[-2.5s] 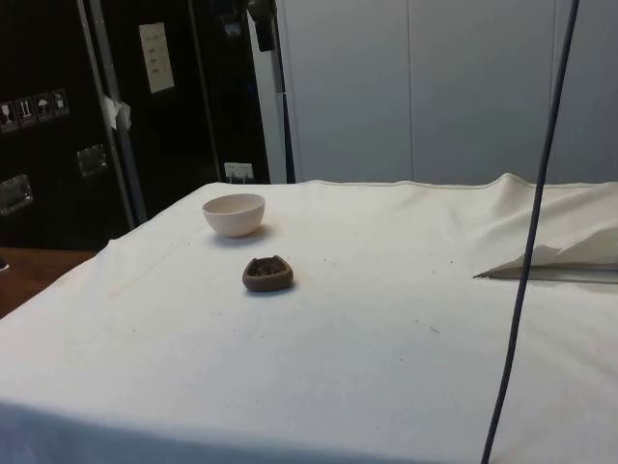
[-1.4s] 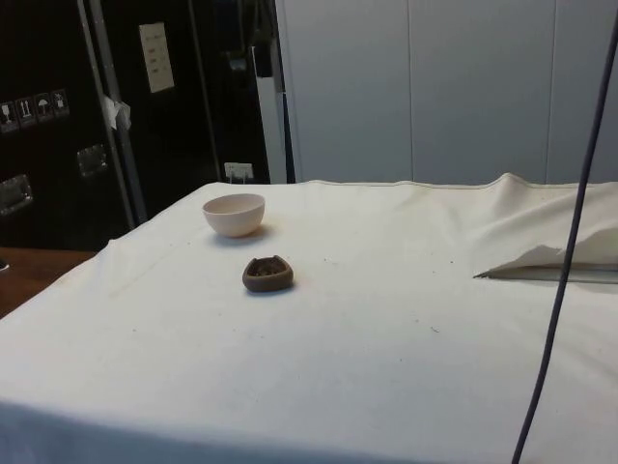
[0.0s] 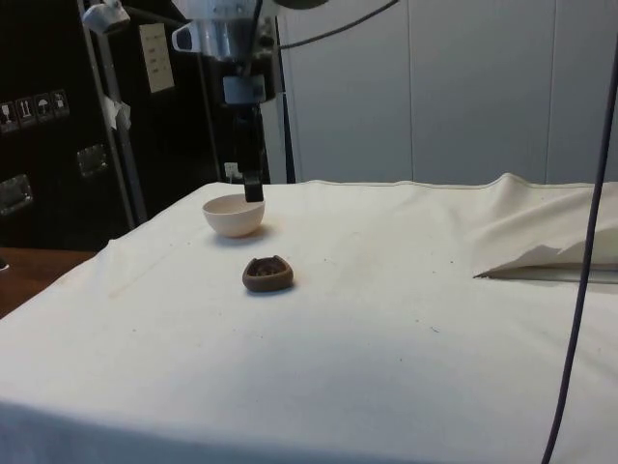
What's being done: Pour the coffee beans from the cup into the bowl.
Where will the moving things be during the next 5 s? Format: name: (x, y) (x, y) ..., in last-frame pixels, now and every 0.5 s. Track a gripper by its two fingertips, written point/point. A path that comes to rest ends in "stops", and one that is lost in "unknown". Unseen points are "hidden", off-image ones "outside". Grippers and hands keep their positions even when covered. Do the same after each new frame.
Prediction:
black robot gripper: (254, 200)/(252, 175) (262, 229)/(259, 202) (269, 258)/(264, 229) (272, 284)/(267, 253) (275, 295)/(269, 263) (276, 296)/(270, 264) (277, 295)/(271, 265) (276, 293)/(271, 267) (275, 291)/(271, 268) (274, 290)/(270, 269) (271, 281)/(267, 260)

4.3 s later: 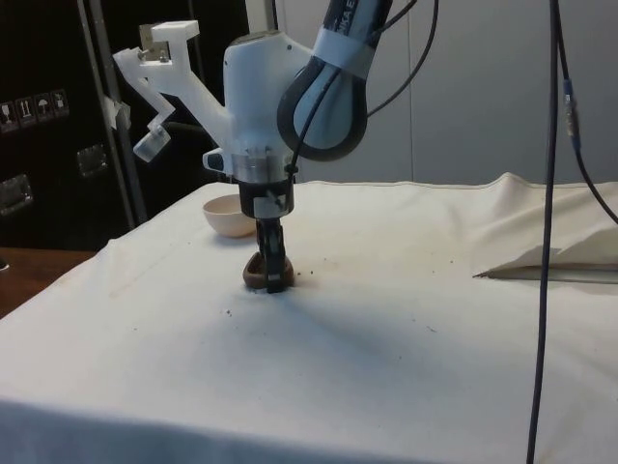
small brown cup: (267, 272) (267, 272) (262, 249) (248, 223) (233, 207) (217, 191) (212, 185) (209, 168) (209, 158) (207, 154) (210, 152)
black robot gripper: (274, 290)/(270, 269) (273, 290)/(269, 269) (267, 269)/(265, 247) (254, 243)/(252, 223) (238, 226)/(236, 208) (221, 210)/(220, 192) (215, 202)/(215, 186) (210, 183)/(211, 169) (210, 170)/(212, 159) (208, 166)/(211, 156) (209, 162)/(214, 155)

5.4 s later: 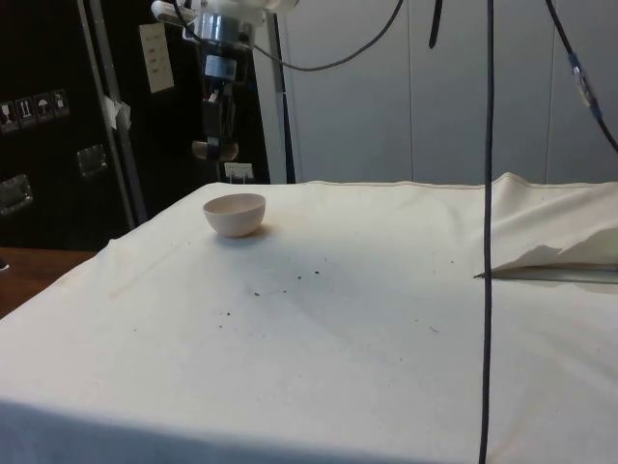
black robot gripper: (212, 160)/(218, 155) (217, 160)/(223, 157) (217, 161)/(223, 160) (213, 159)/(222, 160) (209, 156)/(220, 159) (205, 154)/(217, 158) (201, 152)/(214, 158) (199, 149)/(214, 157) (197, 145)/(213, 156) (195, 141)/(212, 154) (194, 134)/(212, 150)

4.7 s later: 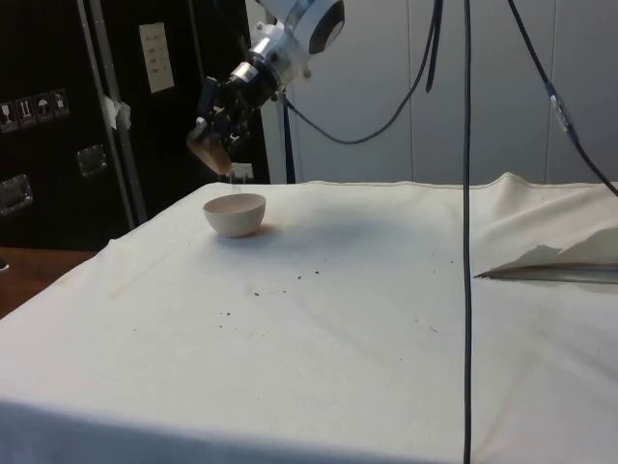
small brown cup: (210, 153) (209, 148) (208, 144) (208, 139) (209, 135) (209, 131) (211, 127) (211, 122) (210, 118) (216, 110) (217, 106)
black robot gripper: (194, 138)/(212, 153) (193, 130)/(211, 149) (193, 124)/(211, 144) (194, 118)/(212, 139) (196, 112)/(213, 135) (197, 107)/(214, 131) (201, 100)/(215, 127) (203, 93)/(215, 122) (203, 89)/(213, 118) (210, 81)/(217, 111) (212, 76)/(218, 107)

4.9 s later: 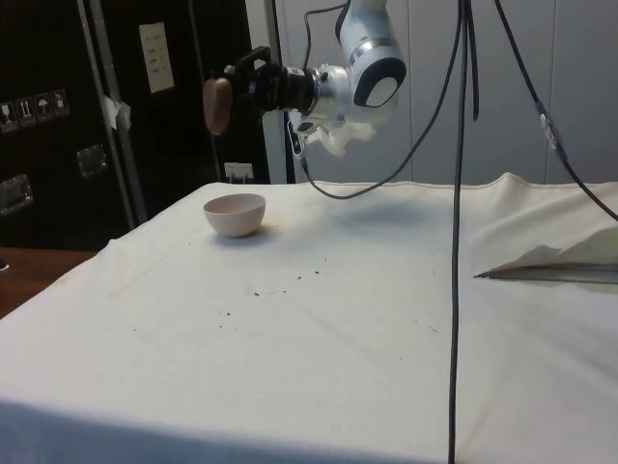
small brown cup: (217, 105) (217, 107) (214, 110) (207, 116) (204, 125) (204, 136) (202, 143) (200, 150) (200, 157) (200, 167) (198, 179)
black robot gripper: (212, 75)/(218, 106) (212, 77)/(218, 108) (209, 80)/(215, 111) (202, 87)/(210, 117) (198, 97)/(207, 126) (196, 108)/(207, 137) (194, 117)/(206, 144) (191, 125)/(205, 150) (190, 136)/(205, 159) (189, 149)/(205, 169) (188, 164)/(203, 180)

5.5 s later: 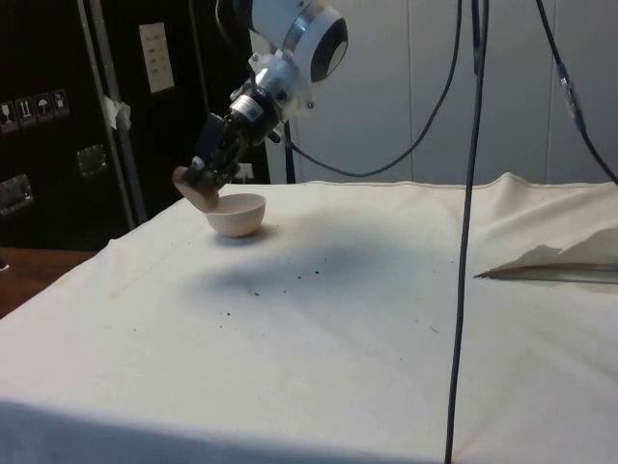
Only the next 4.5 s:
small brown cup: (196, 189) (195, 201) (194, 212) (195, 220) (197, 229) (201, 238) (205, 245) (209, 249) (213, 253) (218, 255)
black robot gripper: (187, 178)/(201, 190) (186, 193)/(199, 202) (187, 208)/(198, 214) (188, 222)/(199, 223) (191, 234)/(201, 231) (197, 246)/(205, 241) (202, 255)/(209, 247) (208, 261)/(213, 251) (213, 266)/(218, 254) (219, 271)/(222, 256)

